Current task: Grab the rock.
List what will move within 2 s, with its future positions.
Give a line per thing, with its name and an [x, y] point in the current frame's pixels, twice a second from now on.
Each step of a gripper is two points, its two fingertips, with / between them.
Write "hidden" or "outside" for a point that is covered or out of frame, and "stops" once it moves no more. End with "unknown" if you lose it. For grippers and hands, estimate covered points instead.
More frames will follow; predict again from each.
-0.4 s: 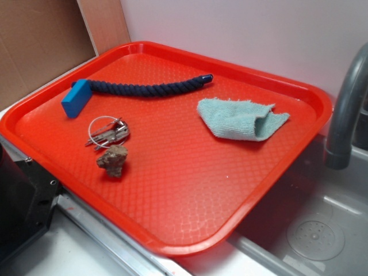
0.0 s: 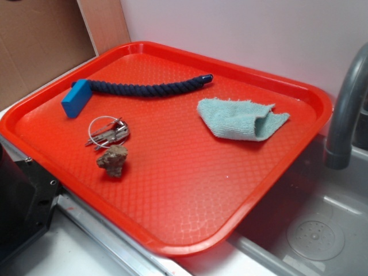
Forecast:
robot's right gripper: outside outside/[49, 14] [34, 77]/[87, 60] [69, 122]/[120, 111] [84, 156]/[132, 148]

